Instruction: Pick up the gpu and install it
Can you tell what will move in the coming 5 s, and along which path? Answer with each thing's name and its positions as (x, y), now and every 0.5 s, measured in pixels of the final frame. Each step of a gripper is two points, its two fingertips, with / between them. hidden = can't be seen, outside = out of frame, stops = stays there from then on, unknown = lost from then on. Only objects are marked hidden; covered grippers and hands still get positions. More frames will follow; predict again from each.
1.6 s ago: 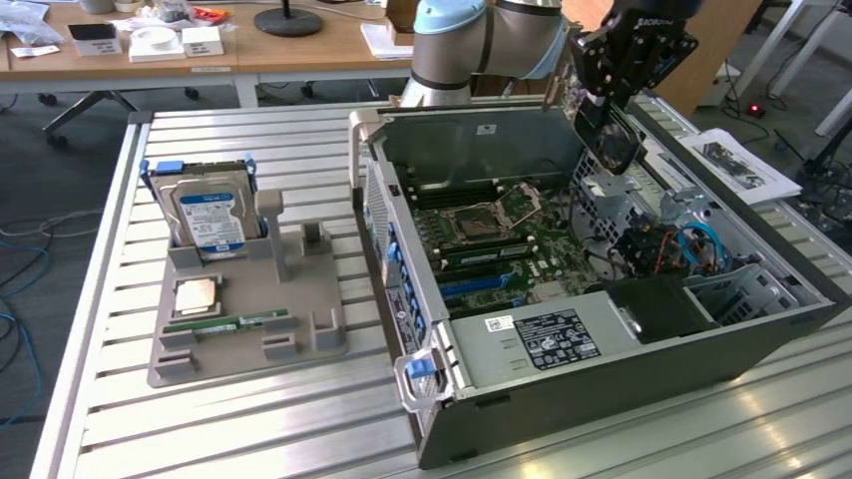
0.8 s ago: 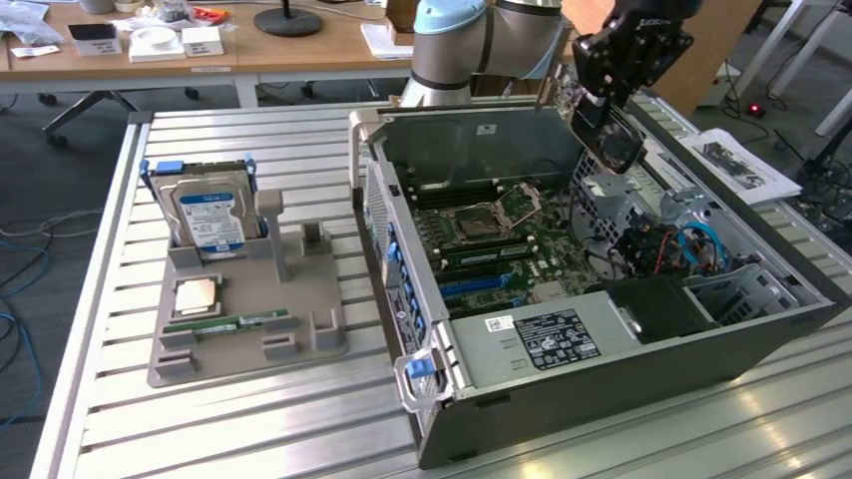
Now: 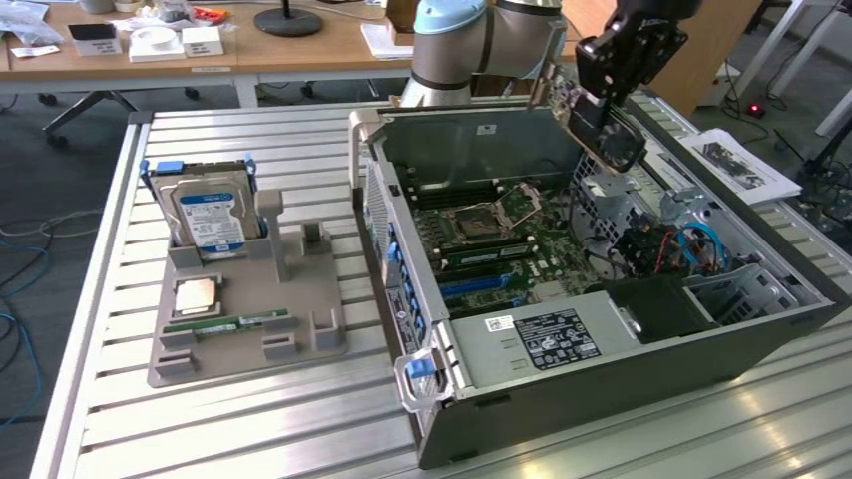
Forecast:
graphics card: (591, 117) (589, 116) (586, 115) (584, 115) (581, 114) (578, 114) (576, 114) stops

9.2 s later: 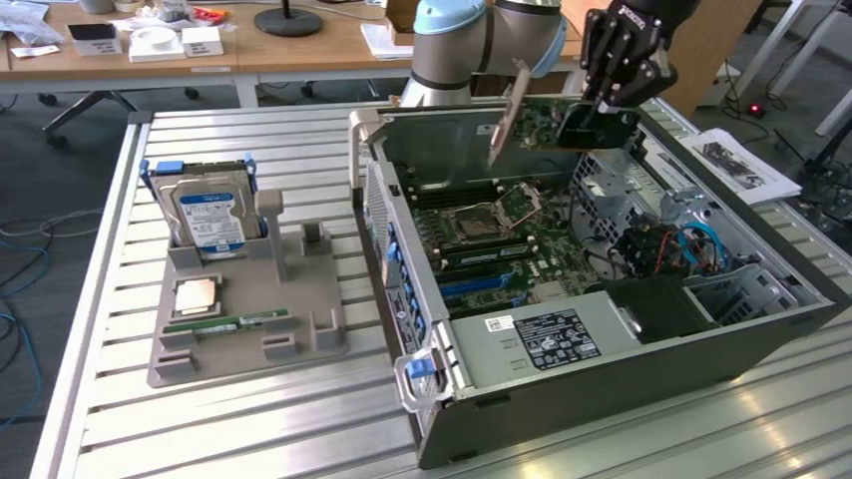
graphics card: (563, 122) (562, 125) (560, 128) (558, 131) (557, 134) (555, 137) (553, 140) (551, 144) (548, 147) (546, 152) (543, 156)
gripper: (584, 117)/(590, 126) (584, 118)/(591, 127) (587, 119)/(595, 129) (584, 122)/(591, 131) (577, 126)/(584, 135) (576, 126)/(583, 136) (573, 128)/(580, 138) (570, 133)/(577, 143) (568, 139)/(574, 148) (565, 143)/(572, 152) (564, 146)/(570, 156)

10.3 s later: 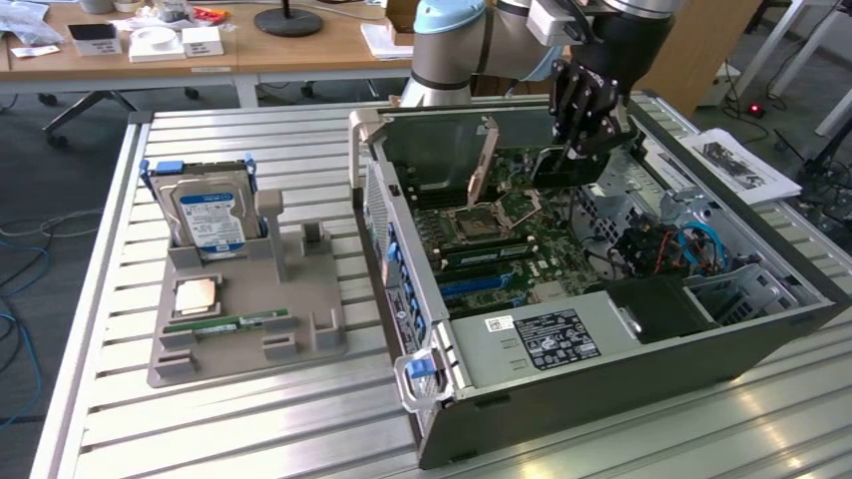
graphics card: (535, 168) (535, 168) (535, 168) (532, 171) (530, 174) (527, 178) (524, 181) (523, 184) (522, 185) stops
gripper: (556, 159)/(562, 169) (556, 159)/(562, 169) (556, 160)/(562, 170) (554, 162)/(561, 172) (552, 166)/(558, 176) (549, 169)/(555, 179) (547, 171)/(553, 181) (544, 174)/(550, 184) (543, 177)/(548, 187) stops

